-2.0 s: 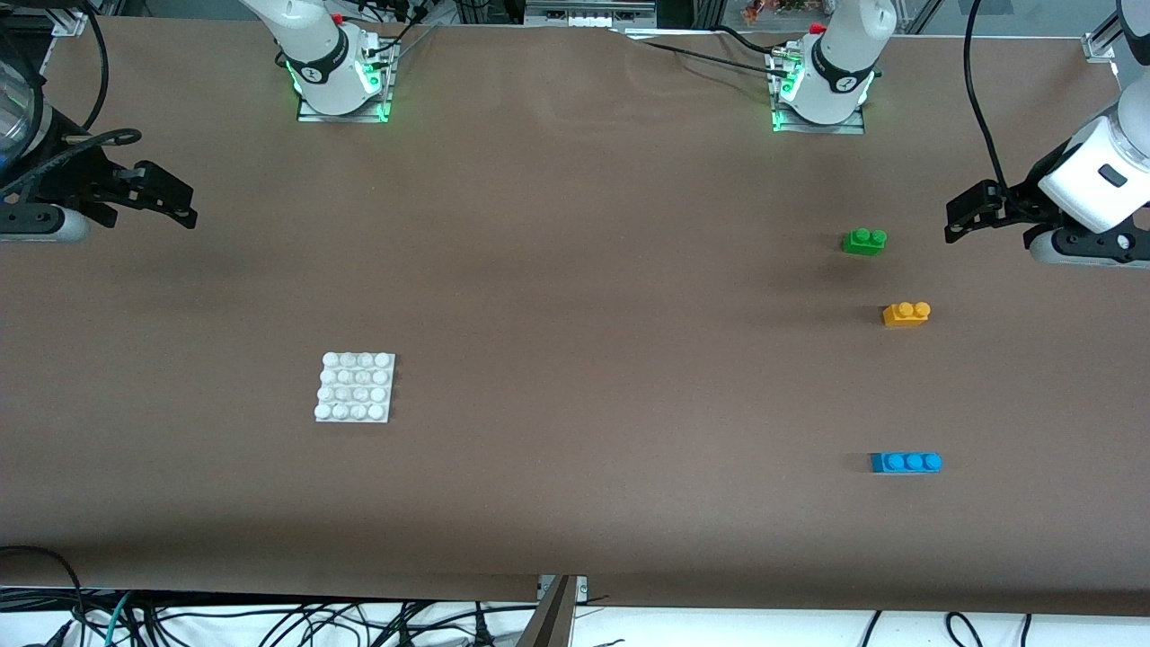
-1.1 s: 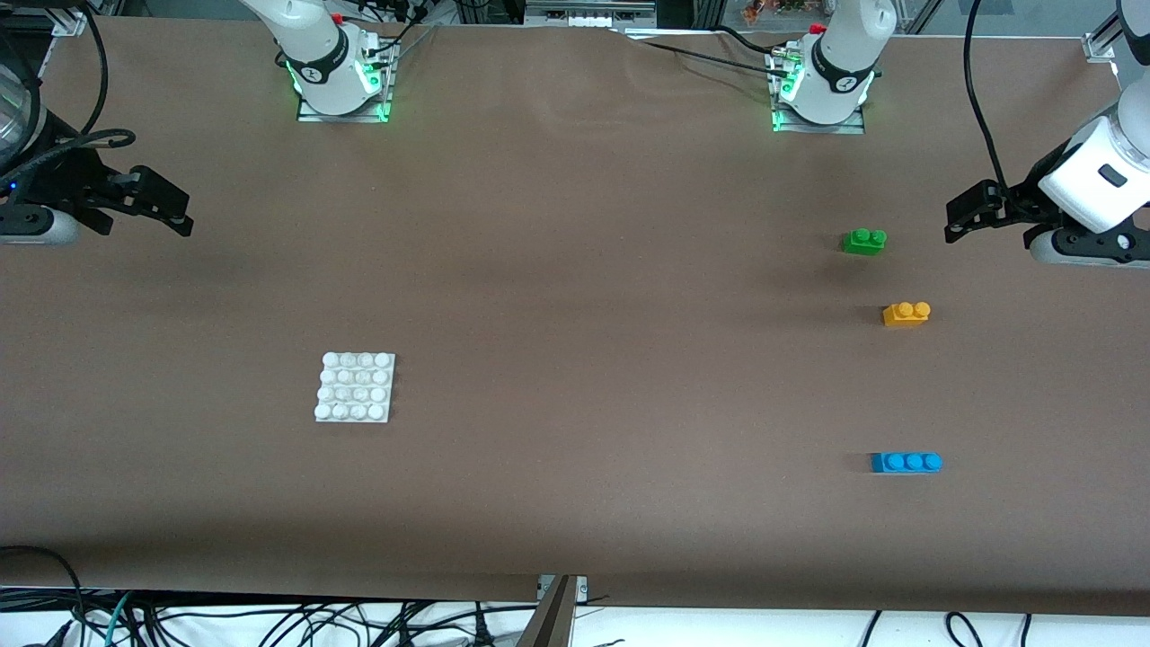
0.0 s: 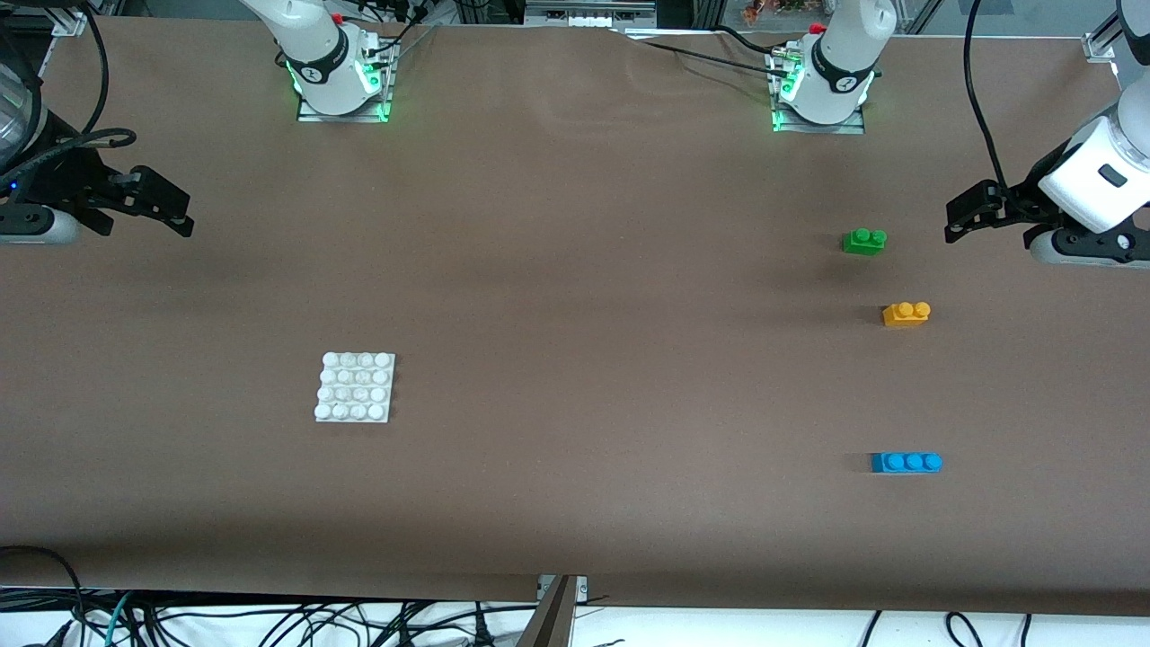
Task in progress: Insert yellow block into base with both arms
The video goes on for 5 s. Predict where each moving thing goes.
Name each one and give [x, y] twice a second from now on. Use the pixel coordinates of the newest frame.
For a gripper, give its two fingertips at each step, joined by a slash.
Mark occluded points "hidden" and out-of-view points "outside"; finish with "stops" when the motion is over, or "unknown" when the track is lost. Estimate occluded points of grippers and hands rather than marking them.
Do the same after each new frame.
robot's right gripper: [112, 228]/[185, 229] [113, 228]/[186, 229] [113, 228]/[186, 229] [113, 228]/[186, 229] [113, 229]/[185, 230] [113, 229]/[185, 230] [111, 231]/[184, 232] [144, 253]/[213, 253] [222, 330]/[279, 331] [274, 359]/[322, 362] [293, 381]/[338, 385]

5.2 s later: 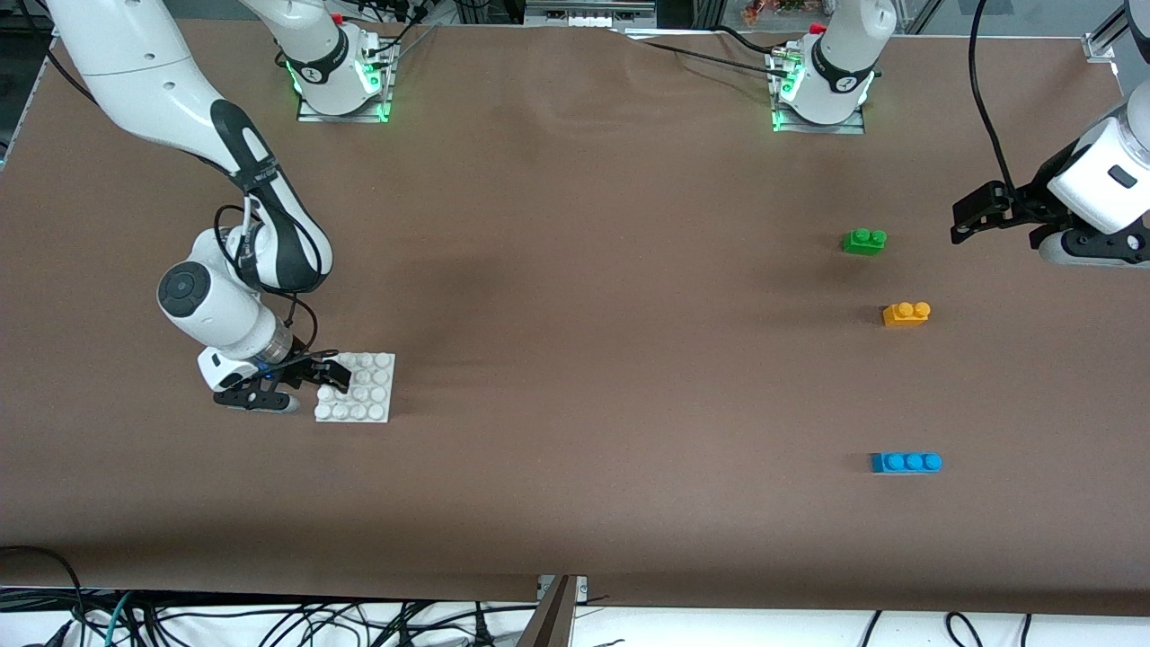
white studded base plate: [356, 386] [356, 386] [356, 388] [361, 388] [438, 382] [516, 373] [579, 359] [605, 355] [618, 353] stops
robot's left gripper: [955, 236]/[1028, 240] [955, 236]/[1028, 240] [955, 236]/[1028, 240] [955, 236]/[1028, 240] [955, 236]/[1028, 240] [956, 236]/[1028, 240] [957, 237]/[1030, 240] [960, 237]/[1033, 240] [958, 237]/[1030, 240] [964, 237]/[1035, 240] [938, 257]/[1002, 258]
robot's right gripper: [299, 383]/[343, 387] [307, 386]/[350, 390] [319, 388]/[351, 391] [326, 389]/[357, 391] [398, 391]/[418, 390] [482, 375]/[503, 374] [546, 361]/[567, 359] [577, 353]/[598, 352] [573, 359]/[607, 357] [518, 384]/[566, 387] [309, 339]/[368, 340]

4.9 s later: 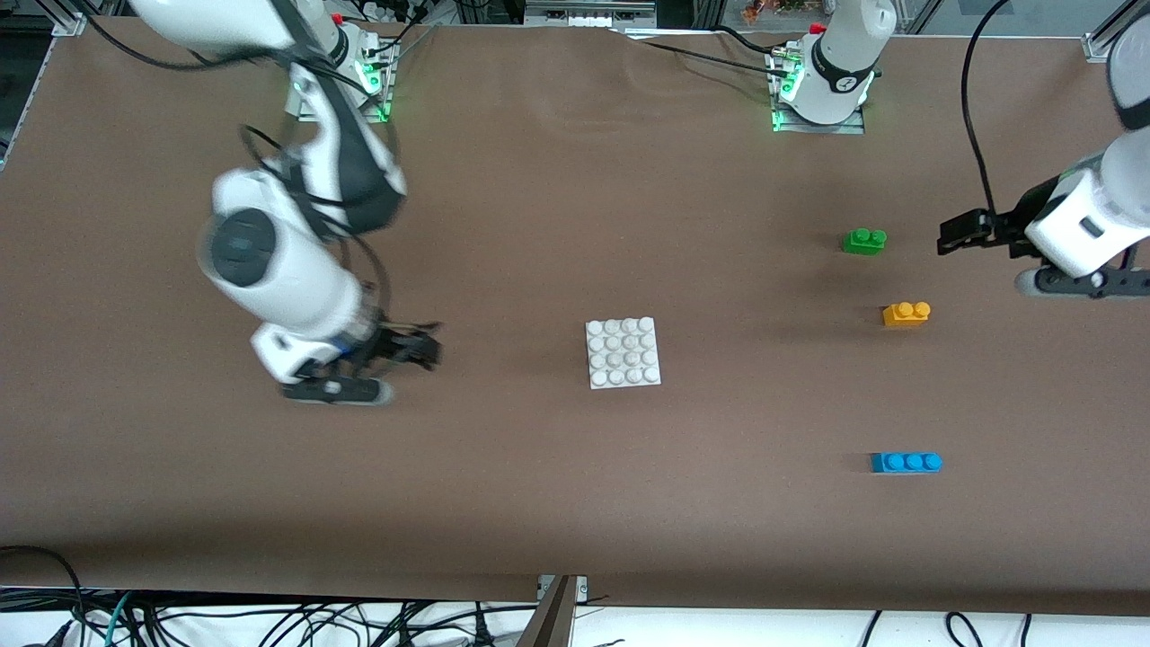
yellow block: [906, 315] [906, 315] [906, 315] [906, 315] [906, 315] [905, 314] [898, 313] [796, 309] hidden hidden hidden
robot's left gripper: [944, 246]/[1011, 248] [970, 297]/[1031, 299] [924, 311]/[977, 314] [896, 307]/[945, 311] [887, 312]/[935, 316] [884, 314]/[924, 317] [881, 310]/[914, 314] [773, 306]/[813, 305] [657, 323]/[694, 318] [611, 336]/[646, 334] [609, 334]/[642, 333]
robot's right gripper: [371, 361]/[428, 364] [167, 265]/[231, 263] [132, 236]/[199, 236] [119, 236]/[188, 236] [120, 248]/[191, 248] stops

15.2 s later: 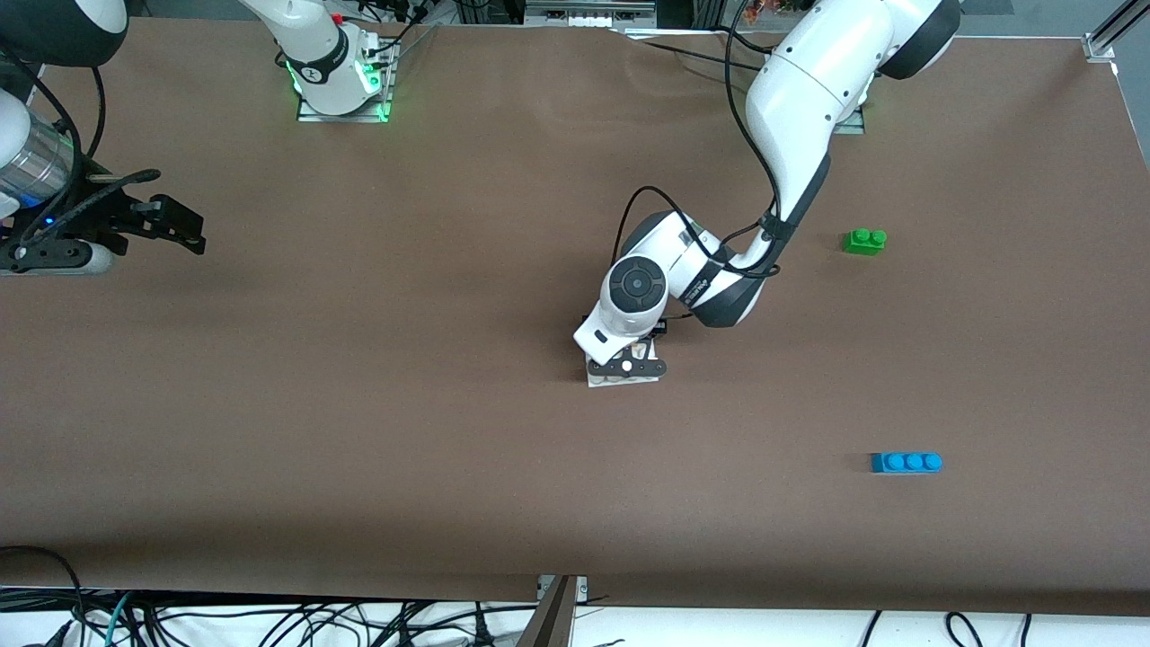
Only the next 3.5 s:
robot's left gripper: [603, 335]/[636, 335] [602, 336]/[635, 336] [604, 337]/[637, 336] [601, 340]/[648, 338] [615, 324]/[667, 319] [764, 286]/[827, 267] [897, 221]/[970, 211] [931, 221]/[1004, 222]

